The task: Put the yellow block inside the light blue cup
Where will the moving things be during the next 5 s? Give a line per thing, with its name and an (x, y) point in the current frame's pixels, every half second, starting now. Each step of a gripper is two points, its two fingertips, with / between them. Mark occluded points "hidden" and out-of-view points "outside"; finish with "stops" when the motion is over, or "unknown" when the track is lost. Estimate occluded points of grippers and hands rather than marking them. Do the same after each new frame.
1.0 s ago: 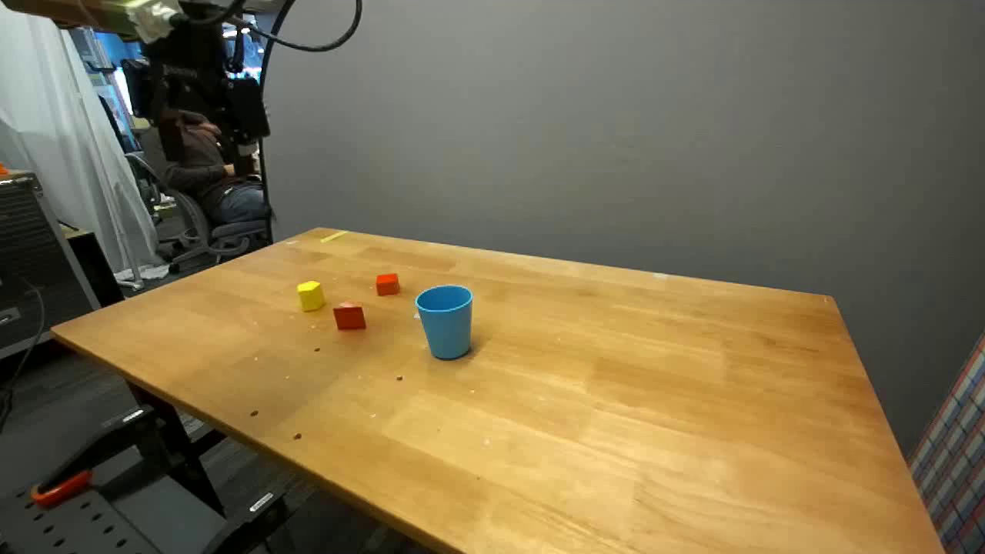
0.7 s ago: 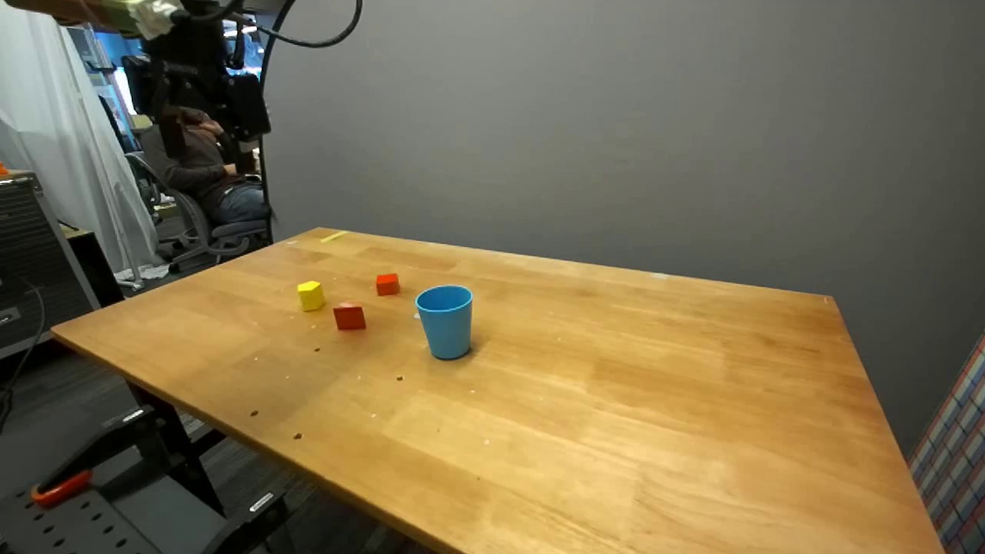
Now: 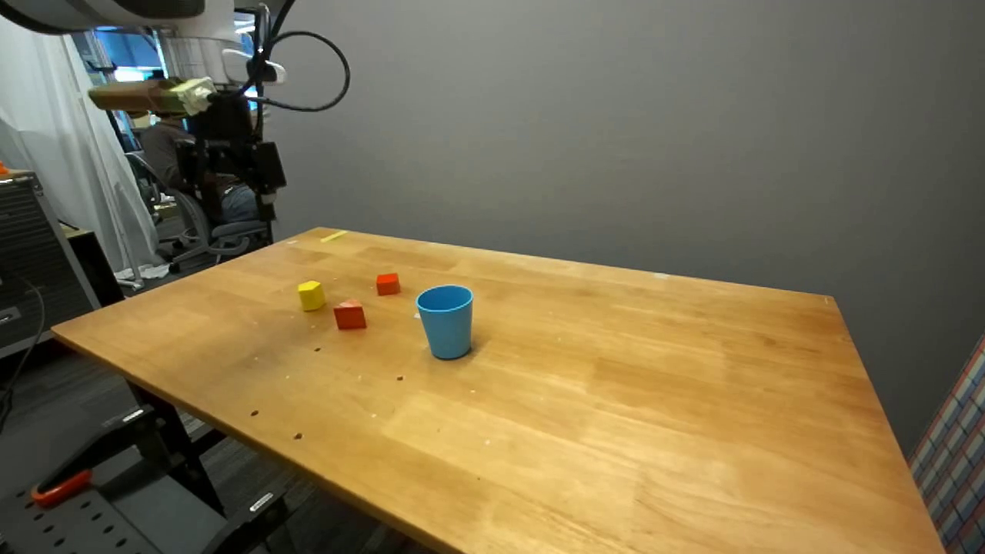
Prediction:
yellow block: (311, 295) (311, 295) (311, 295) (310, 295) (315, 275) (342, 236) (394, 227) (428, 259) (444, 292) hidden hidden
gripper: (268, 220)/(219, 217) (320, 259)/(280, 257) (334, 286)/(297, 281) (325, 303)/(305, 297) (324, 295)/(311, 290) (352, 236)/(344, 230) (414, 232)/(412, 224) (442, 274)/(444, 263) (458, 292)/(458, 282) (445, 279)/(443, 260) (336, 211)/(323, 206)

